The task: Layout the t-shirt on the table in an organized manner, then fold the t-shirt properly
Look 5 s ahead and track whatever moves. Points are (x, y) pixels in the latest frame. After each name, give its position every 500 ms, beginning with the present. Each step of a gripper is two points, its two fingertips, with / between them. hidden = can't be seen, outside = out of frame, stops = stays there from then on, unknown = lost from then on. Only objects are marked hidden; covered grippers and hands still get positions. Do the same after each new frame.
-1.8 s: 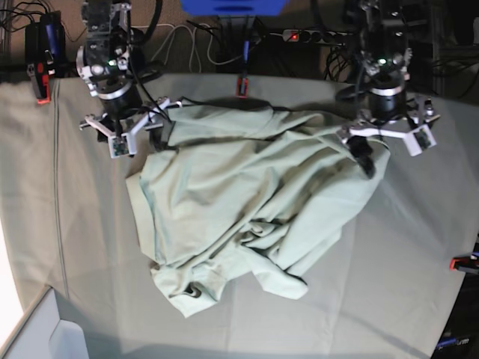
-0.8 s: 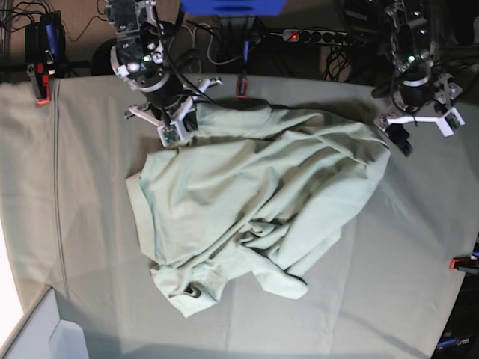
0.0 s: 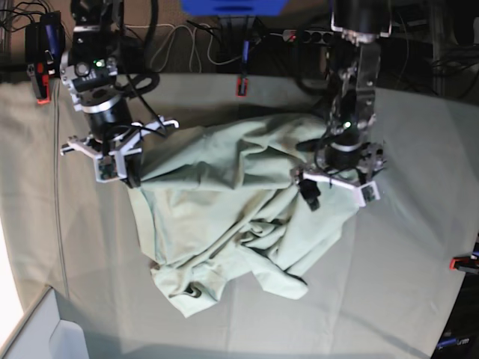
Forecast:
light green t-shirt: (243, 202) (217, 212) (213, 215) (213, 215) (211, 215) (209, 220) (216, 225) (209, 228) stops
robot's left gripper: (356, 189)/(313, 206) (345, 240)/(301, 256) (358, 159)/(313, 172) (368, 152)/(323, 162) (310, 183)/(307, 183) (320, 209)/(317, 210) (393, 178)/(391, 179) (354, 245)/(336, 256) (374, 211)/(353, 231) (359, 226)/(347, 237) (340, 245)/(340, 245)
robot's right gripper: (135, 183)/(133, 183) (64, 222)/(62, 222) (39, 246)/(37, 246) (40, 246)/(38, 245) (42, 229)/(40, 228) (43, 229)/(41, 229) (47, 234)/(46, 233) (54, 234)/(52, 233) stops

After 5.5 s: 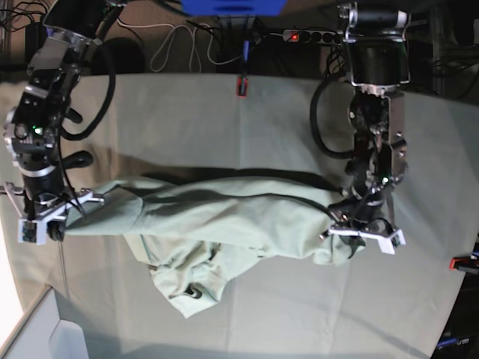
light green t-shirt: (209, 229) (209, 228) (210, 228) (226, 217) (237, 198) (237, 196) (238, 194) (238, 194) (237, 200) (231, 204) (228, 206)
robot's left gripper: (348, 237)/(344, 240) (351, 232)/(333, 245) (339, 240)/(338, 240) (358, 185)/(356, 185) (356, 123)/(342, 130) (357, 114)/(341, 122) (386, 110)/(363, 125) (363, 114)/(361, 116) (375, 159)/(374, 160) (349, 233)/(349, 234) (350, 216)/(334, 228)
robot's right gripper: (60, 234)/(58, 234) (60, 234)/(57, 234) (60, 228)/(58, 227) stops

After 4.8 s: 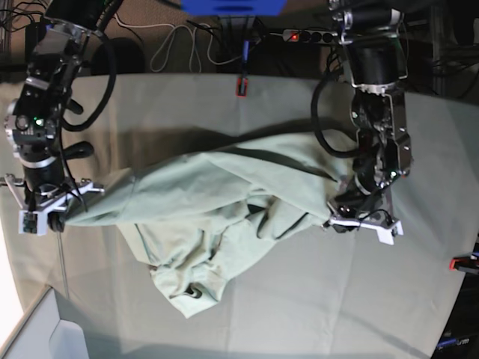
light green t-shirt: (228, 206) (228, 206) (228, 206) (228, 206) (228, 206) (229, 206) (229, 206) (229, 206) (230, 203) (235, 195) (236, 189)
robot's left gripper: (346, 221)/(337, 228) (336, 187)/(323, 200) (349, 186)/(337, 199) (355, 186)/(343, 200) (345, 198)/(345, 198) (349, 190)/(346, 194) (349, 189)/(336, 204) (344, 199)/(339, 205) (364, 204)/(363, 205) (394, 148)/(393, 149) (384, 101)/(384, 101)
robot's right gripper: (60, 225)/(58, 225) (60, 226)/(58, 225) (60, 227)/(58, 227) (66, 229)/(64, 229) (66, 229)/(64, 229) (66, 230)/(64, 230) (67, 228)/(65, 228) (67, 228)/(65, 228) (57, 227)/(55, 227) (58, 198)/(56, 198) (56, 195)/(54, 195)

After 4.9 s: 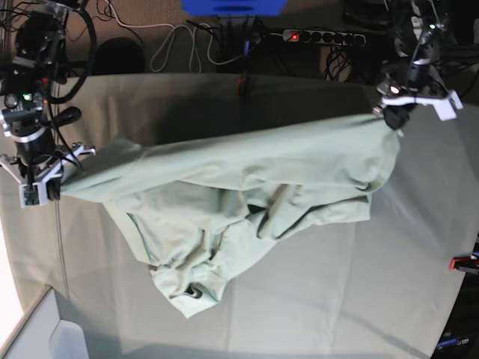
light green t-shirt: (236, 190) (238, 186) (240, 183) (241, 181) (241, 181) (241, 182) (239, 186) (237, 191) (230, 201) (190, 254) (150, 306)
robot's left gripper: (393, 118)/(392, 119) (373, 92)/(372, 93) (361, 76)/(356, 84) (345, 64)/(338, 74) (349, 55)/(333, 79) (354, 72)/(343, 88) (350, 79)/(348, 81) (364, 91)/(364, 92) (423, 198)/(422, 198) (408, 348)/(407, 348) outside
robot's right gripper: (56, 195)/(54, 195) (57, 195)/(55, 195) (56, 198)/(54, 198) (56, 198)/(54, 198) (56, 199)/(54, 199) (56, 199)/(54, 199) (56, 199)/(54, 199) (58, 184)/(56, 185) (74, 199)/(72, 199) (70, 329)/(67, 329) outside

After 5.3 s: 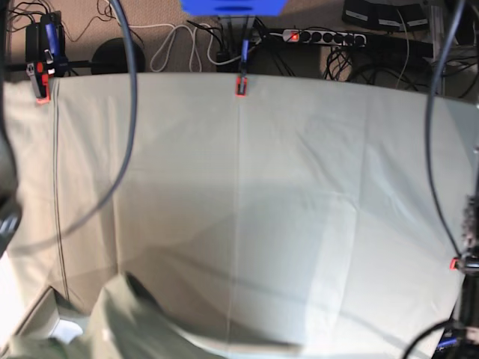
light green t-shirt: (123, 340) (162, 300) (200, 261) (230, 222) (231, 201) (232, 190) (228, 195) (225, 210) (223, 229) stops
robot's left gripper: outside (398, 327)/(397, 327) (408, 184)/(408, 184) (395, 131)/(394, 132) (418, 115)/(418, 116) (415, 94)/(414, 95) (415, 110)/(414, 111) (417, 172)/(416, 173) (396, 218)/(396, 219) (392, 213)/(388, 216) (398, 208)/(382, 217)
robot's right gripper: outside (73, 288)/(71, 289) (98, 174)/(96, 174) (108, 103)/(106, 104) (101, 87)/(99, 88) (104, 70)/(102, 71) (96, 89)/(94, 90) (84, 155)/(82, 156) (86, 213)/(84, 213) (105, 215)/(103, 216) (101, 204)/(88, 209)

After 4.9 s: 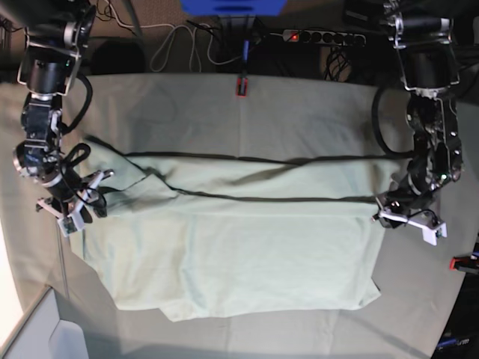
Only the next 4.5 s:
light green t-shirt: (223, 230) (223, 230) (223, 230) (223, 230) (224, 231) (222, 214) (222, 197) (224, 180) (225, 174) (225, 174)
robot's left gripper: (398, 213)/(383, 221) (418, 159)/(400, 178) (403, 166)/(386, 183) (389, 170)/(389, 171) (398, 179)/(397, 180) (405, 178)/(404, 179) (419, 119)/(418, 120) (416, 104)/(414, 105) (440, 102)/(426, 116) (420, 144)/(408, 160)
robot's right gripper: (104, 209)/(92, 214) (83, 182)/(69, 186) (82, 165)/(67, 168) (95, 150)/(81, 153) (96, 146)/(86, 148) (56, 152)/(55, 152) (62, 102)/(61, 102) (64, 89)/(63, 89) (58, 83)/(48, 84) (66, 97)/(47, 100)

